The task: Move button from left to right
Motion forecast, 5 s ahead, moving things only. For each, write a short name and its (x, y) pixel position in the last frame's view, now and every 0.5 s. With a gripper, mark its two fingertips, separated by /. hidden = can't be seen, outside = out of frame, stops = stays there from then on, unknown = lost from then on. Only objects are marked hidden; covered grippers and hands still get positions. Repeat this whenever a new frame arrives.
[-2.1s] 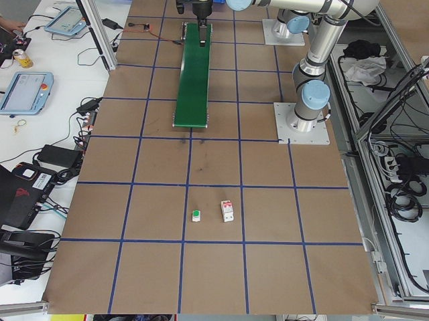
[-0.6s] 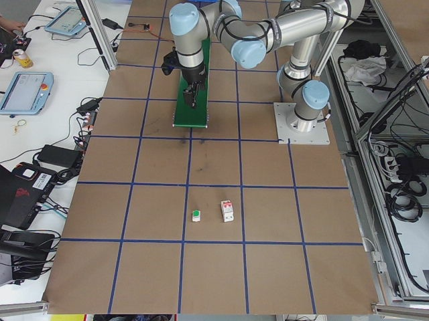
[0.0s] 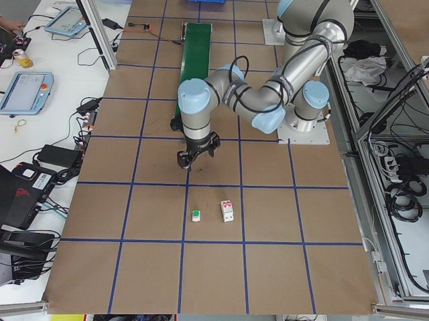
white push button with green cap: (196, 216) (196, 216) (196, 216) (196, 216) (196, 216) (196, 216) (197, 216) (199, 215) (195, 207) (175, 163) (171, 127)
robot's left gripper: (190, 168)/(211, 155) (187, 204)/(211, 199) (184, 208)/(207, 207) (181, 215)/(204, 214) (180, 219)/(203, 218) (186, 219)/(208, 218) (196, 219)/(205, 218) (200, 218)/(200, 218) (196, 209)/(196, 209) (175, 168)/(175, 168) (172, 122)/(172, 122)

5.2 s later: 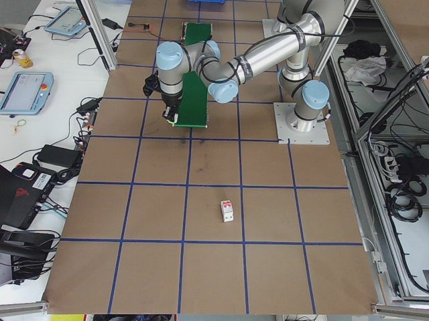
white push button with green cap: (173, 118) (180, 112) (186, 106) (188, 105) (189, 105) (190, 102) (191, 93) (191, 86) (192, 79) (193, 72) (194, 66)
robot's left gripper: (174, 117)/(174, 117) (178, 99)/(178, 99) (188, 106)/(188, 106) (190, 109)/(190, 109) (189, 117)/(189, 102) (188, 113)/(188, 99) (182, 94)/(182, 80) (174, 65)/(175, 51) (177, 49)/(179, 36) (177, 46)/(180, 33) (177, 45)/(180, 32)
robot's right gripper: outside outside outside outside outside outside outside outside (210, 1)/outside (200, 25)/(201, 15) (199, 34)/(199, 25)

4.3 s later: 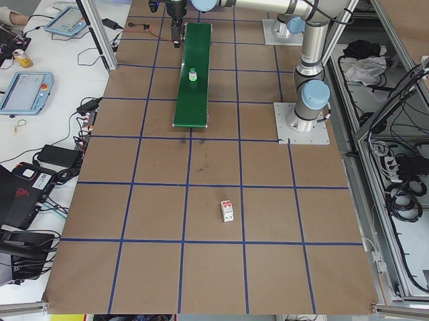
white push button with green cap: (192, 75) (193, 68) (194, 62) (195, 56) (195, 50) (196, 44) (196, 39) (195, 30) (193, 16) (191, 7) hidden
robot's right gripper: (203, 13)/(204, 3) (199, 33)/(200, 23) (199, 36)/(199, 28) (195, 34)/(197, 29) (195, 34)/(197, 29) (195, 34)/(197, 29) (195, 37)/(196, 33) (197, 36)/(197, 36) (191, 24)/(191, 24) outside outside

